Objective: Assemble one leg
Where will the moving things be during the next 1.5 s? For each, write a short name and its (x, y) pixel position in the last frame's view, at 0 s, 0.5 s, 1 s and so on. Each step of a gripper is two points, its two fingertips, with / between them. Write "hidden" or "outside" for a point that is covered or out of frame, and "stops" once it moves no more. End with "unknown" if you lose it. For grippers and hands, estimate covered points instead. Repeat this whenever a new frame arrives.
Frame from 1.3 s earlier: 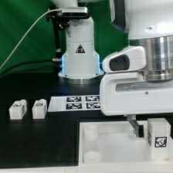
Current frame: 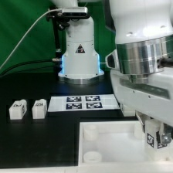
white square tabletop: (126, 144) (126, 142) (123, 143) (121, 143)
white table leg with marker tags: (157, 140) (158, 140) (155, 139) (152, 139)
robot gripper: (147, 134)/(161, 144) (158, 138)/(158, 146) (158, 136)/(154, 145) (156, 135)/(153, 144)

